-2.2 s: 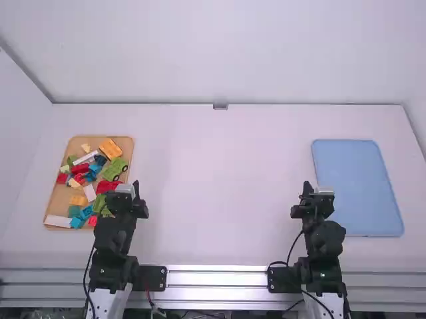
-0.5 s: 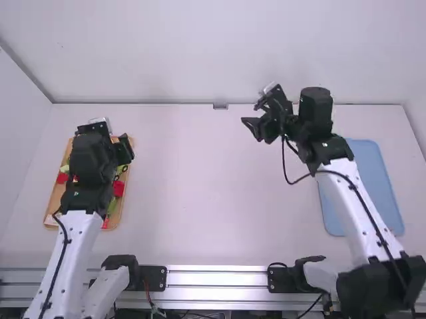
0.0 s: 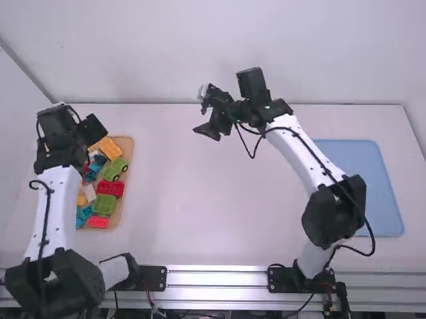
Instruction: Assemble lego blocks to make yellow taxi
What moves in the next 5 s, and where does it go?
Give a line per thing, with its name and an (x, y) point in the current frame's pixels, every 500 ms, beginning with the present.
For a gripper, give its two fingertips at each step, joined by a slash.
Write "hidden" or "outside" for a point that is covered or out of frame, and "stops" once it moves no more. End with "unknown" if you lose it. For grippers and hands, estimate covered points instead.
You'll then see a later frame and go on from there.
robot's left gripper: (71, 138)/(95, 122) (52, 135)/(77, 115) (59, 139)/(83, 120) (61, 142)/(86, 123) (37, 168)/(55, 141) (42, 166)/(60, 138) (88, 140)/(109, 121) (102, 154)/(117, 142) (105, 158)/(119, 147) (104, 161)/(118, 151) (105, 159)/(119, 152)
robot's right gripper: (194, 130)/(200, 105) (176, 137)/(180, 111) (170, 136)/(178, 109) (178, 132)/(188, 103) (176, 136)/(187, 108) stops

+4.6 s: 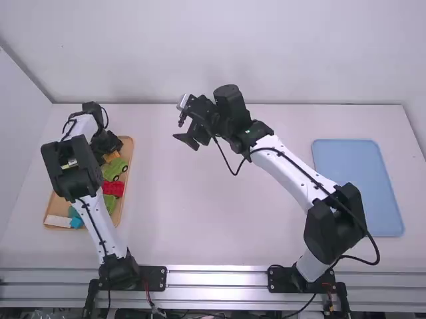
yellow lego car base: (109, 152) (107, 140) (122, 136) (190, 160) (198, 178) (206, 195) stops
robot's left gripper: (106, 160)/(118, 151) (105, 159)/(119, 152) (112, 130)/(128, 129) (184, 171)/(191, 183) (205, 182)/(205, 197) (200, 180)/(202, 204) (151, 145)/(172, 162) (70, 164)/(98, 147) (43, 175)/(63, 150) (56, 138)/(79, 119) (77, 151)/(93, 138)
robot's right gripper: (175, 135)/(186, 107) (175, 136)/(187, 108) (190, 129)/(204, 103) (216, 129)/(230, 101) (224, 135)/(233, 106) (214, 139)/(221, 108) (202, 137)/(210, 105) (179, 148)/(184, 120) (170, 147)/(172, 119) (174, 143)/(177, 115) (177, 141)/(181, 113)

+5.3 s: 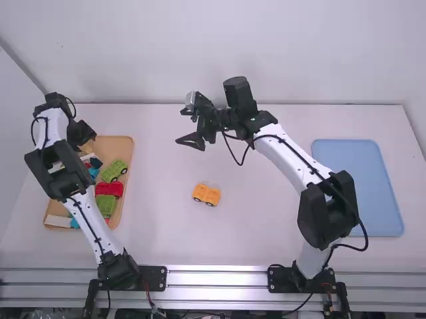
small pale yellow lego brick: (86, 148) hidden hidden hidden hidden (172, 134) (181, 134) (195, 135) (199, 135) (200, 137) (220, 140)
robot's left gripper: (80, 149)/(92, 140) (83, 154)/(93, 146) (86, 153)/(91, 149) (86, 150)/(89, 147) (96, 112)/(101, 109) (164, 129)/(169, 132) (187, 139)/(191, 143) (193, 136)/(197, 140) (196, 137)/(200, 140) (195, 135)/(202, 141) (183, 131)/(204, 147)
robot's right gripper: (177, 141)/(181, 113) (178, 142)/(183, 115) (178, 141)/(183, 114) (187, 132)/(194, 107) (193, 120)/(205, 100) (197, 124)/(205, 108) (190, 139)/(196, 127) (193, 140)/(200, 132) (190, 140)/(197, 132) (192, 137)/(196, 133) (217, 137)/(223, 134)

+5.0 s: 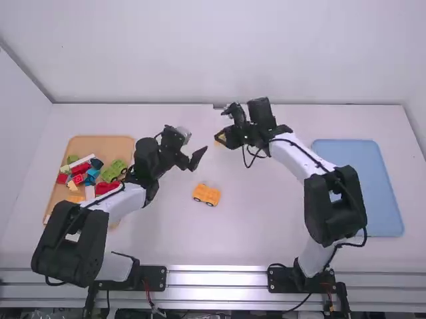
small pale yellow lego brick: (220, 140) (242, 169) (240, 194) (238, 195) (238, 195) (238, 195) (238, 195) (238, 195) (236, 189) (234, 183) (227, 183)
robot's left gripper: (183, 131)/(204, 147) (160, 129)/(182, 141) (160, 132)/(179, 143) (158, 133)/(179, 143) (161, 139)/(180, 151) (195, 174)/(193, 201) (201, 173)/(196, 200) (201, 174)/(196, 200) (203, 175)/(199, 200) (209, 184)/(204, 206) (208, 180)/(207, 194)
robot's right gripper: (217, 137)/(223, 134) (237, 167)/(241, 161) (237, 195)/(237, 188) (236, 204)/(235, 181) (230, 174)/(232, 148) (242, 179)/(247, 156) (238, 200)/(241, 180) (235, 199)/(236, 189) (237, 199)/(237, 192) (232, 187)/(232, 179) (224, 183)/(224, 175)

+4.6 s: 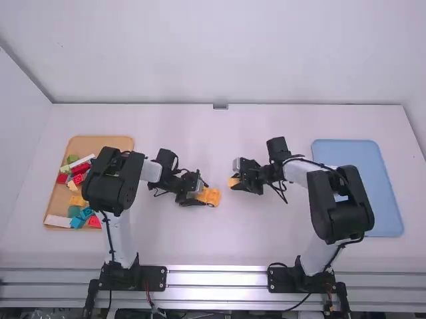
yellow lego car base: (207, 196) (208, 191) (208, 186) stops
small pale yellow lego brick: (234, 182) (225, 183) (216, 183) (215, 183) (214, 182) stops
robot's left gripper: (208, 187)/(205, 204) (209, 178)/(208, 192) stops
robot's right gripper: (231, 187)/(231, 179) (222, 184)/(222, 176) (215, 189)/(216, 181) (213, 188)/(214, 180) (214, 187)/(214, 180) (212, 187)/(212, 179) (212, 187)/(213, 180) (212, 190)/(213, 177) (213, 187)/(213, 180) (214, 189)/(216, 175) (217, 181)/(217, 175)

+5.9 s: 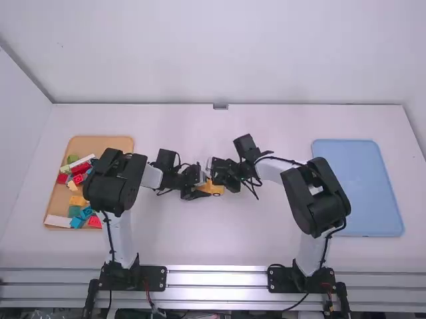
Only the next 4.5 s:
robot's left gripper: (209, 180)/(210, 194) (208, 179)/(209, 192) (208, 173)/(210, 196) (190, 159)/(197, 182) (110, 143)/(139, 149) (70, 180)/(98, 160) (30, 200)/(52, 170) (36, 192)/(57, 169) (62, 189)/(74, 179) (68, 191)/(79, 184)
robot's right gripper: (215, 183)/(215, 183) (212, 181)/(212, 181) (221, 168)/(224, 145) (218, 159)/(223, 137) (185, 153)/(187, 127) (167, 154)/(172, 128) (164, 155)/(170, 129) (166, 153)/(172, 126) stops

